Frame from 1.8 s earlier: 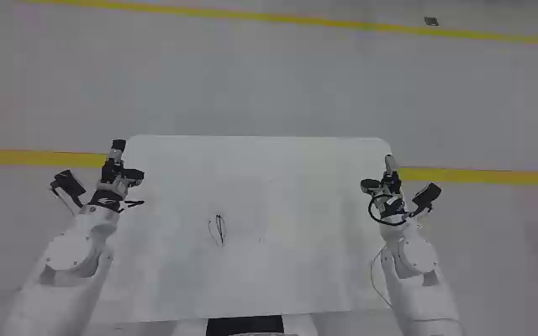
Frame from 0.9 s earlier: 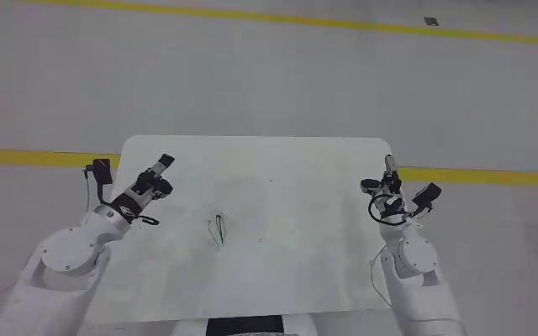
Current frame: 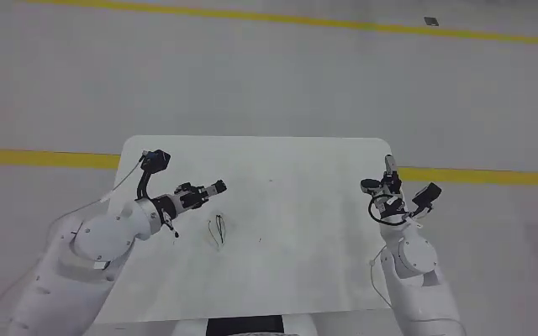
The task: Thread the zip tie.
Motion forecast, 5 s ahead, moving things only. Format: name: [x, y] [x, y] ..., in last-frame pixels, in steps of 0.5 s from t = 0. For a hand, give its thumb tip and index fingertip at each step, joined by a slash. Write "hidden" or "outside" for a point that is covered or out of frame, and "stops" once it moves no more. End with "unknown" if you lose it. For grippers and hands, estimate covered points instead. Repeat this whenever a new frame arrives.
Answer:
left robot hand: [204, 200]/[224, 185] [208, 213]/[227, 203] [213, 221]/[229, 215] [217, 226]/[231, 221] [219, 228]/[233, 226] [220, 232]/[233, 229] [222, 235]/[235, 234] [221, 236]/[235, 236] [223, 234]/[238, 233] [221, 234]/[234, 232] [218, 233]/[227, 232]

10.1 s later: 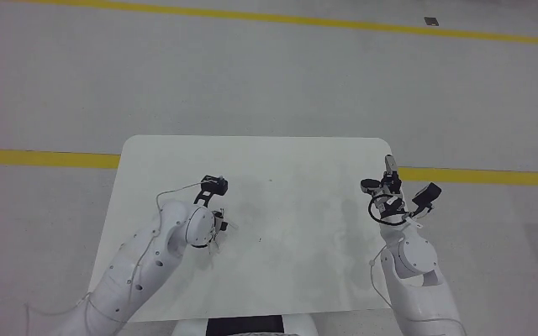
black zip tie: [217, 224] [217, 224] [218, 224] [219, 224] [219, 224] [220, 225] [218, 225] [211, 223] [205, 221] stops
left robot hand: [217, 228]/[224, 227] [218, 228]/[225, 227] [219, 228]/[226, 227] [219, 228]/[227, 228] [219, 228]/[227, 228] [220, 228]/[227, 228] [219, 227]/[225, 230] [214, 222]/[217, 228] [208, 217]/[209, 222] [212, 219]/[210, 223] [211, 215]/[209, 219]

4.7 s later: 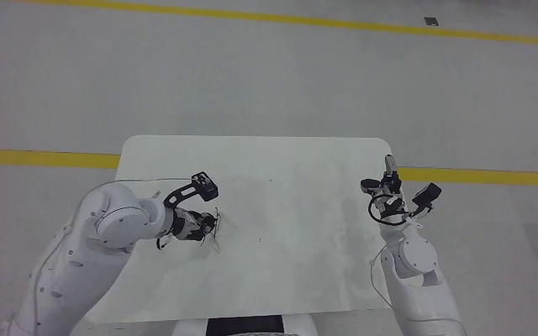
black zip tie: [208, 225] [204, 217] [200, 209] [205, 199] [210, 192] [213, 189] [217, 189] [220, 188] [223, 186] stops
left robot hand: [214, 221]/[212, 224] [210, 212]/[208, 215] [207, 202]/[204, 205] [211, 193]/[208, 197] [216, 187]/[214, 191] [219, 184]/[216, 187] [222, 185]/[219, 188] [224, 185]/[222, 188] stops
right robot hand: [363, 185]/[389, 156] [363, 185]/[389, 156] [363, 185]/[389, 156] [345, 182]/[362, 152] [317, 182]/[320, 151] [300, 188]/[292, 158] [290, 192]/[279, 162] [278, 198]/[267, 167] [266, 203]/[255, 172] [255, 206]/[245, 176] [247, 201]/[241, 178]

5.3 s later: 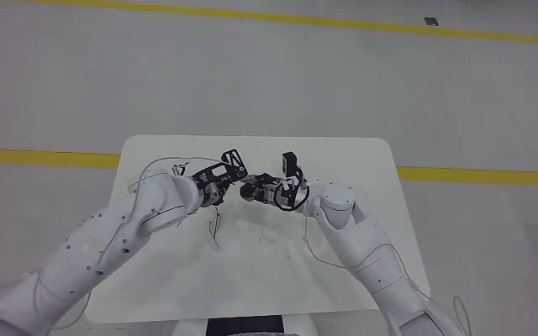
black zip tie: [225, 186] [225, 186] [225, 186] [225, 186] [226, 185] [231, 183] [236, 180] [245, 179] [245, 178] [243, 179] [238, 183]
left robot hand: [228, 186]/[225, 187] [228, 186]/[225, 187] [228, 186]/[225, 187] [228, 186]/[225, 187] [226, 183]/[227, 190] [218, 176]/[233, 198] [210, 169]/[235, 203] [209, 165]/[235, 196] [208, 172]/[229, 187] [204, 176]/[215, 188] [204, 177]/[212, 193]
right robot hand: [243, 193]/[240, 179] [239, 191]/[237, 181] [236, 191]/[234, 182] [235, 190]/[233, 183] [235, 188]/[234, 184] [239, 185]/[239, 182] [247, 183]/[247, 179] [256, 182]/[256, 178] [257, 182]/[257, 179] [258, 184]/[259, 180] [255, 189]/[255, 185]

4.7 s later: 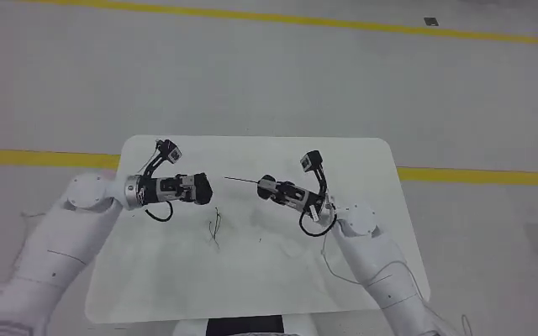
black zip tie: [241, 180] [236, 186] [231, 192] [228, 195] [227, 197] [226, 198] [227, 197] [226, 199] [225, 202] stops
left robot hand: [202, 176]/[208, 191] [206, 178]/[214, 194] [211, 180]/[221, 198] [214, 182]/[224, 200] [215, 185]/[225, 202] [217, 187]/[226, 205] [217, 189]/[226, 207] [222, 193]/[227, 206] [226, 197]/[228, 205] stops
right robot hand: [259, 186]/[259, 181] [252, 191]/[252, 187] [246, 195]/[245, 192] [242, 198]/[241, 195] [240, 200]/[239, 197] [239, 201]/[238, 198] [240, 199]/[240, 196] [240, 202]/[239, 198] [238, 206]/[237, 202] stops

